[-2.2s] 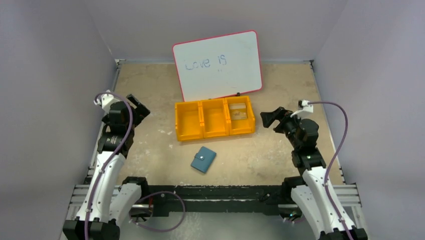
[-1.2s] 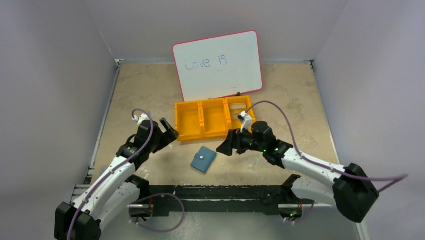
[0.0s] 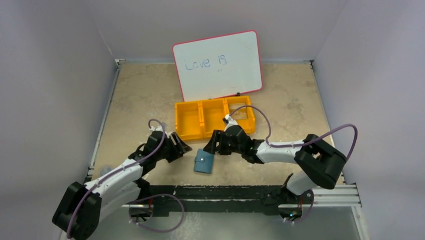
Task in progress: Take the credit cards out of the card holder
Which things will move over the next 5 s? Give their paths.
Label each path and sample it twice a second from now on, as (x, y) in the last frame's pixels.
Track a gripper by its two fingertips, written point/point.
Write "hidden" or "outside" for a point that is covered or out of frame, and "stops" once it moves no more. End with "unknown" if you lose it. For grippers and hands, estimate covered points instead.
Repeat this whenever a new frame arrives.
blue card holder: (204, 161) (204, 161) (204, 161) (208, 168) (209, 172) (210, 175) (209, 175) (208, 169) (207, 160) stops
left gripper: (191, 149)/(174, 133) (192, 153)/(175, 135) (193, 154)/(175, 136) (194, 149)/(177, 132) (184, 142)/(166, 127) (173, 138)/(153, 125) (168, 136)/(148, 125) (172, 136)/(153, 123) (181, 138)/(164, 122) (197, 150)/(180, 133) (199, 153)/(182, 138)
right gripper: (204, 150)/(213, 154) (204, 150)/(211, 154) (203, 153)/(210, 157) (214, 160)/(221, 164) (213, 158)/(224, 164) (209, 162)/(223, 167) (208, 174)/(222, 173) (209, 166)/(220, 168) (211, 150)/(218, 158) (210, 153)/(217, 159) (212, 146)/(219, 155)

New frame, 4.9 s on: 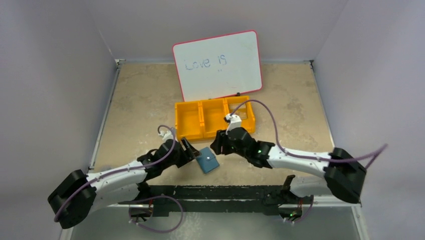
left gripper: (200, 154)/(184, 139) (198, 150)/(177, 137) (199, 154)/(179, 141) (201, 157)/(182, 143) (198, 158)/(182, 144) (195, 158)/(184, 144) (196, 158)/(187, 144) (198, 156)/(190, 146) (199, 156)/(193, 148) stops
right gripper: (211, 147)/(217, 154) (214, 148)/(221, 156) (206, 154)/(212, 160) (202, 156)/(208, 163) (197, 155)/(204, 165) (192, 153)/(201, 164) (192, 152)/(202, 163) (199, 152)/(209, 161) (215, 154)/(220, 161) (211, 153)/(216, 159) (207, 152)/(213, 158)

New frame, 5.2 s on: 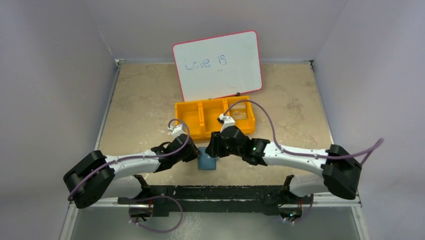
left gripper: (201, 155)/(195, 148) (201, 155)/(195, 148) (201, 155)/(195, 148) (201, 155)/(195, 148) (201, 155)/(195, 148) (198, 154)/(193, 146) (194, 152)/(188, 143) (198, 149)/(194, 139) (212, 150)/(213, 141) (217, 152)/(217, 144) (221, 155)/(222, 148)
right gripper: (206, 152)/(212, 157) (207, 154)/(213, 158) (208, 154)/(214, 158) (208, 155)/(215, 158) (208, 155)/(215, 158) (207, 153)/(214, 157) (204, 151)/(213, 154) (210, 151)/(216, 155) (218, 155)/(221, 158) (220, 155)/(224, 158) (223, 155)/(226, 158)

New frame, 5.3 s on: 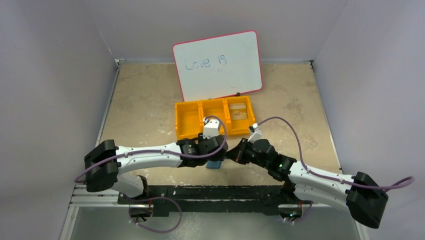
blue card holder: (214, 157) (215, 157) (216, 159) (214, 159) (214, 159) (214, 160) (212, 159) (209, 158) (207, 157) stops
left gripper: (224, 156)/(224, 150) (224, 157)/(225, 151) (220, 162)/(220, 155) (213, 164)/(212, 157) (213, 164)/(212, 157) (211, 164)/(211, 157) (206, 164)/(204, 156) (196, 162)/(192, 152) (188, 160)/(182, 149) (193, 161)/(186, 149) (195, 162)/(187, 150)
right gripper: (225, 154)/(228, 158) (228, 155)/(231, 158) (231, 158)/(234, 161) (228, 154)/(232, 157) (219, 149)/(226, 155) (213, 155)/(222, 159) (208, 153)/(217, 157) (202, 151)/(211, 155) (196, 150)/(206, 153) stops

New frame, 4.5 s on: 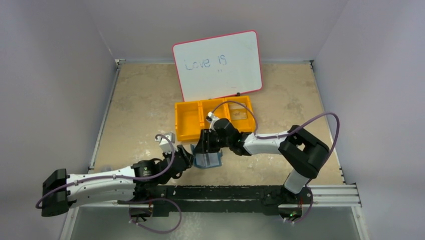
left gripper: (193, 161)/(186, 149) (194, 162)/(187, 150) (192, 162)/(185, 151) (191, 165)/(187, 155) (196, 166)/(193, 158) (193, 163)/(189, 154) (193, 165)/(189, 156) (194, 166)/(190, 157) stops
right gripper: (195, 151)/(205, 153) (196, 149)/(205, 151) (193, 151)/(202, 154) (196, 154)/(205, 155) (199, 156)/(208, 158) (199, 156)/(208, 158) (200, 157)/(208, 159) (202, 157)/(209, 159) (206, 158)/(209, 160) (207, 157)/(210, 159) (211, 156)/(213, 158)

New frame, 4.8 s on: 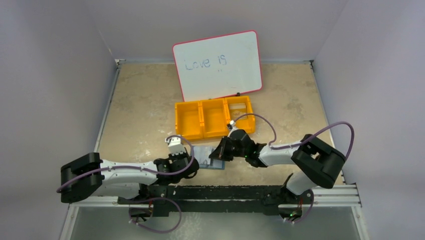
grey credit card: (206, 156) (210, 156) (216, 155) (219, 134) (221, 118) (219, 114) (215, 118) (215, 120) stops
left gripper: (197, 166)/(193, 158) (197, 166)/(193, 158) (199, 166)/(195, 158) (198, 163)/(194, 155) (191, 145)/(187, 135) (194, 129)/(189, 116) (206, 115)/(198, 98) (206, 108)/(195, 93) (210, 115)/(202, 103) (211, 119)/(206, 109) (212, 121)/(207, 113)
right gripper: (209, 156)/(212, 158) (214, 156)/(216, 158) (218, 155)/(221, 157) (221, 136)/(224, 139) (222, 120)/(225, 123) (222, 115)/(224, 119) (221, 119)/(223, 122) stops

